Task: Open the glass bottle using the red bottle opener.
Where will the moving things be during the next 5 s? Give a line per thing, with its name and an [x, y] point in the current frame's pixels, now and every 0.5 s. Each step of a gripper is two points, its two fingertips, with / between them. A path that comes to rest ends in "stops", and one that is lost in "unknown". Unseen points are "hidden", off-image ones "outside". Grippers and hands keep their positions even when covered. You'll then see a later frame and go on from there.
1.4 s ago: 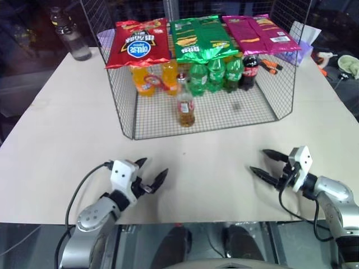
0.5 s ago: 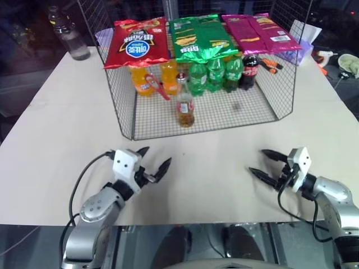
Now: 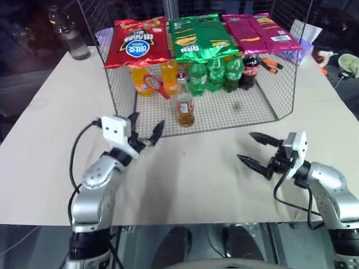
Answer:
left gripper: [139, 112]/[164, 120] [136, 95]/[162, 102] [134, 78]/[159, 85] [137, 68]/[162, 75] [147, 79]/[172, 85] [146, 80]/[172, 85] [149, 80]/[159, 80] [151, 80]/[156, 78] [153, 80]/[158, 78] [156, 81]/[160, 80] [153, 85]/[157, 83]
right gripper: [249, 133]/[237, 155] [241, 122]/[228, 147] [233, 111]/[219, 140] [228, 106]/[213, 136] [229, 110]/[214, 139] [230, 113]/[215, 141] [231, 114]/[215, 141] [230, 114]/[214, 141] [230, 115]/[213, 141] [230, 116]/[212, 142] [229, 119]/[212, 144]

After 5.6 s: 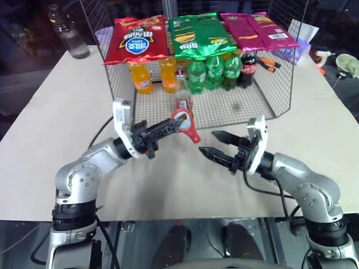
red bottle opener: [185, 124] [198, 136] [198, 137] [198, 139] [198, 141] [198, 142] [198, 142] [199, 141] [200, 141] [219, 128] [251, 107]
left gripper: [180, 119]/[183, 120] [192, 129]/[196, 131] [193, 131]/[196, 134] [193, 134]/[197, 136] [194, 135]/[197, 138] [194, 134]/[197, 136] [194, 133]/[197, 136] [194, 133]/[198, 136] [196, 133]/[199, 135] [188, 125]/[192, 128] [174, 111]/[181, 115]
right gripper: [211, 132]/[199, 148] [202, 143]/[188, 166] [202, 142]/[191, 162] [201, 141]/[194, 157] [203, 144]/[198, 156] [205, 152]/[201, 159] [204, 156]/[201, 161] [204, 150]/[197, 162] [203, 154]/[199, 160] [218, 142]/[215, 146] [245, 122]/[242, 124]

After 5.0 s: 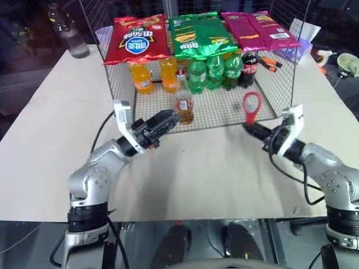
red bottle opener: [251, 107] [257, 107] [253, 110] [251, 111] [249, 111] [247, 110] [245, 111] [243, 113] [241, 114] [240, 115] [234, 109]
glass bottle: [184, 100] [184, 98] [184, 97] [184, 100] [184, 113] [186, 126] [184, 131] [183, 133] stops
metal bottle cap: [179, 73] [181, 71] [181, 70] [180, 72] [180, 85] [183, 100] [181, 108] [180, 112] stops
left gripper: [174, 111]/[181, 115] [171, 102]/[184, 106] [174, 96]/[192, 102] [176, 98]/[194, 105] [177, 110]/[195, 120] [178, 122]/[197, 134] [175, 123]/[196, 137] [175, 119]/[198, 135] [176, 116]/[199, 132] [177, 113]/[201, 128] [179, 115]/[199, 126]
right gripper: [245, 122]/[242, 124] [250, 121]/[248, 124] [247, 124]/[244, 126] [245, 125]/[241, 128] [243, 125]/[240, 127] [242, 124]/[238, 126] [240, 125]/[237, 127] [238, 126]/[235, 129] [237, 127]/[234, 130] [236, 128]/[233, 131] [234, 122]/[231, 124]

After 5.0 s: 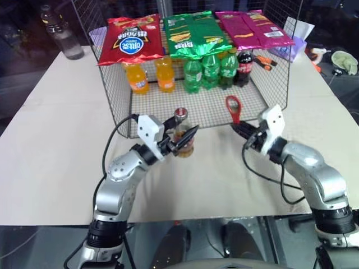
red bottle opener: [234, 109] [195, 112] [192, 112] [188, 112] [191, 108] [193, 105] [194, 102] [206, 81] [213, 128] [212, 125] [218, 125]
metal bottle cap: [181, 113] [182, 112] [182, 113] [181, 114] [185, 111] [189, 109] [190, 106] hidden [169, 174] [160, 176] [161, 185]
left gripper: [179, 115]/[199, 126] [181, 115]/[200, 125] [180, 115]/[199, 125] [179, 116]/[199, 126] [183, 115]/[201, 125] [186, 114]/[204, 124] [186, 114]/[205, 124] [186, 114]/[205, 124] [186, 114]/[204, 125] [183, 112]/[209, 128] [177, 119]/[201, 137]
right gripper: [234, 122]/[231, 124] [203, 112]/[200, 117] [201, 110]/[200, 116] [198, 109]/[198, 115] [200, 98]/[201, 105] [202, 88]/[203, 95] [203, 83]/[205, 90] [217, 72]/[218, 82] [219, 134]/[215, 140] [218, 132]/[214, 137] [222, 134]/[219, 138]

